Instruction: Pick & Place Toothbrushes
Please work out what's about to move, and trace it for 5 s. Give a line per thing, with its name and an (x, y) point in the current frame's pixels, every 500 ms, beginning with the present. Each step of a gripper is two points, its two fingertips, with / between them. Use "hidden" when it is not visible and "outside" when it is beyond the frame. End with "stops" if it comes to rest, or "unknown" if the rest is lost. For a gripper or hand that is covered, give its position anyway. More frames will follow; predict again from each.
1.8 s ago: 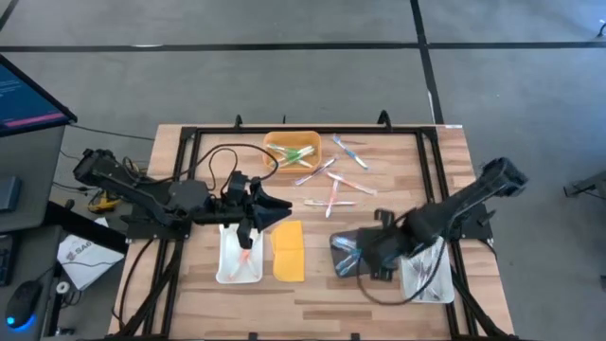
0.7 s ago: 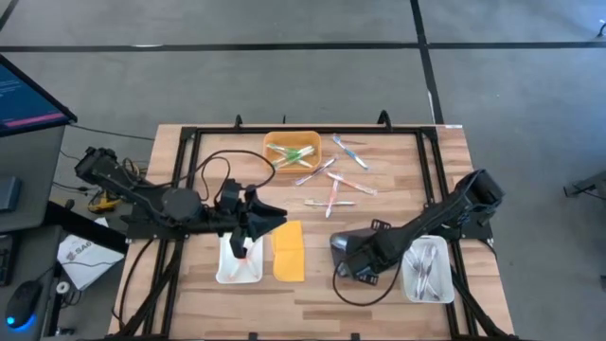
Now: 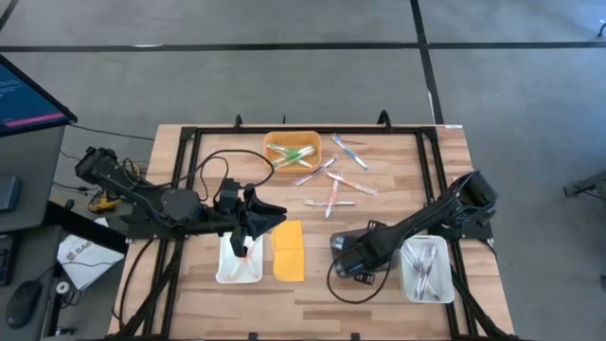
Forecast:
robot's left gripper: (286, 211)/(286, 217) (287, 210)/(286, 215) (291, 192)/(291, 197) (283, 195)/(284, 200) (276, 185)/(278, 190) (276, 189)/(277, 194) stops
robot's right gripper: (366, 258)/(368, 250) (359, 237)/(366, 221) (351, 182)/(363, 170) (345, 171)/(356, 161) (335, 176)/(345, 165) (341, 193)/(345, 180) (344, 190)/(358, 185) (343, 202)/(357, 198) (353, 190)/(356, 189) (360, 185)/(360, 185) (368, 196)/(368, 196)

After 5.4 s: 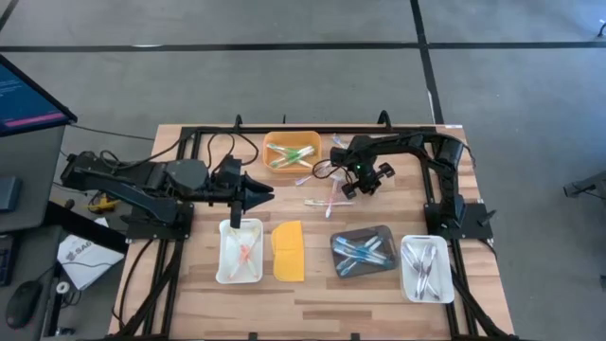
wrapped orange toothbrush: (353, 184) (349, 174) (342, 170) (342, 170) (342, 170) (346, 175) (351, 181) (347, 181) (337, 177) (304, 180) (268, 210)
wrapped blue toothbrush: (350, 152) hidden (346, 151) (345, 151) (345, 151) (342, 150) (334, 147) hidden hidden hidden (331, 146)
robot's left gripper: (274, 189)/(274, 195) (274, 188)/(275, 194) (274, 188)/(275, 193) (273, 188)/(274, 194) (273, 188)/(273, 193) (272, 188)/(273, 194) (272, 190)/(273, 195) (272, 191)/(273, 197) (272, 193)/(273, 198) (260, 182)/(261, 186) (241, 180)/(243, 184)
robot's right gripper: (372, 192)/(372, 192) (358, 170)/(358, 170) (346, 164)/(347, 164) (338, 164)/(350, 168) (336, 165)/(350, 170) (341, 174)/(353, 179) (349, 179)/(351, 179) (358, 179)/(358, 179) (343, 171)/(343, 171) (304, 167)/(304, 167) (264, 200)/(264, 200)

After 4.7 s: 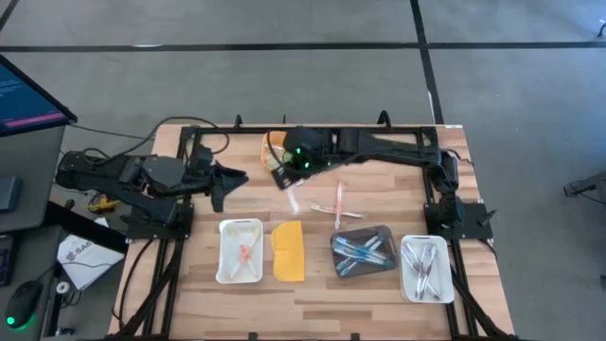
wrapped orange toothbrush: (285, 188) (257, 225) (254, 226) (245, 242) (248, 247) (253, 247) (259, 246) stops
white plastic tray: (241, 251) (241, 251) (241, 251) (241, 251) (241, 251) (245, 251) (250, 251) (254, 250) stops
robot's left gripper: (248, 174)/(250, 178) (236, 196)/(238, 199) (197, 222)/(200, 225) (207, 251)/(207, 251) (216, 257)/(216, 257) (225, 258)/(225, 258) (231, 261)/(231, 261) (230, 248)/(230, 248) (236, 238)/(236, 238) (234, 230)/(234, 230) (231, 230)/(231, 230)
robot's right gripper: (285, 174)/(285, 174) (257, 213)/(257, 213) (256, 216)/(256, 216) (244, 234)/(244, 234) (253, 234)/(253, 234) (256, 234)/(256, 234) (260, 234)/(260, 234) (260, 231)/(260, 231) (263, 230)/(263, 230) (261, 223)/(261, 223) (258, 237)/(258, 237)

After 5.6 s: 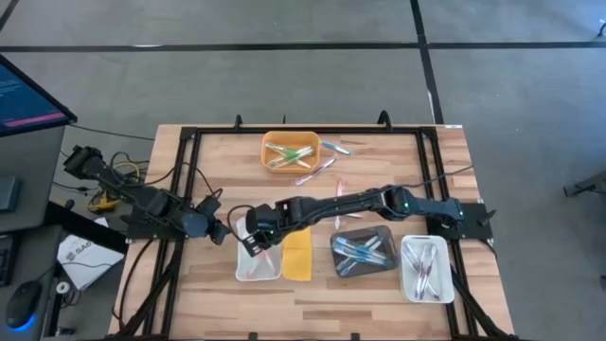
robot's left gripper: (230, 231)/(230, 231) (230, 230)/(230, 230) (234, 230)/(234, 230) (245, 228)/(245, 228) (243, 194)/(243, 194) (250, 191)/(250, 191) stops
robot's right gripper: (261, 241)/(263, 240) (248, 239)/(261, 232) (269, 202)/(278, 193) (323, 181)/(323, 171) (327, 172)/(326, 163) (368, 185)/(368, 177) (354, 202)/(348, 197) (342, 192)/(336, 187) (349, 193)/(344, 189) (346, 192)/(341, 187) (343, 193)/(338, 189)

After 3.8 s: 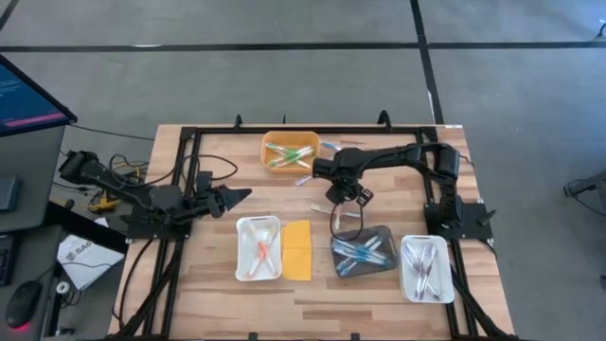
wrapped orange toothbrush: (339, 205) (339, 205) (339, 205) (339, 205) (337, 205) (335, 205) (323, 198) (309, 189) (296, 181) (283, 173) (266, 168)
robot's left gripper: (252, 190)/(252, 190) (252, 190)/(252, 190) (252, 190)/(252, 190) (251, 190)/(251, 190) (251, 190)/(251, 190) (251, 190)/(251, 190) (251, 189)/(251, 189) (251, 188)/(251, 188) (251, 188)/(251, 188) (257, 194)/(257, 194) (264, 194)/(264, 194)
robot's right gripper: (350, 193)/(345, 188) (348, 192)/(344, 188) (342, 192)/(338, 187) (342, 194)/(338, 190) (344, 199)/(340, 195) (341, 198)/(340, 196) (337, 194)/(337, 194) (315, 180)/(315, 180) (307, 172)/(307, 172) (300, 173)/(300, 173) (281, 172)/(281, 172)

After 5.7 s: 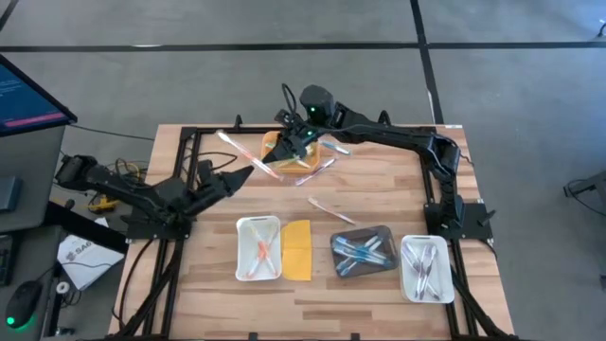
wrapped orange toothbrush: (250, 155) (248, 158) (248, 156) (249, 157) (251, 158) (252, 178) (253, 212) (255, 235) (261, 222) (301, 207) (313, 198)
robot's left gripper: (254, 168)/(253, 167) (247, 157)/(244, 157) (246, 150)/(243, 150) (245, 148)/(243, 147) (247, 151)/(246, 151) (249, 163)/(249, 163) (251, 204)/(251, 204) (250, 223)/(249, 223) (257, 214)/(257, 213) (296, 201)/(296, 201) (309, 195)/(309, 195)
robot's right gripper: (263, 161)/(263, 161) (262, 164)/(262, 164) (260, 160)/(260, 160) (261, 160)/(261, 160) (264, 166)/(264, 166) (264, 161)/(261, 161) (267, 161)/(263, 164) (261, 191)/(261, 190) (315, 200)/(318, 188) (368, 178)/(365, 163) (370, 180)/(368, 165)

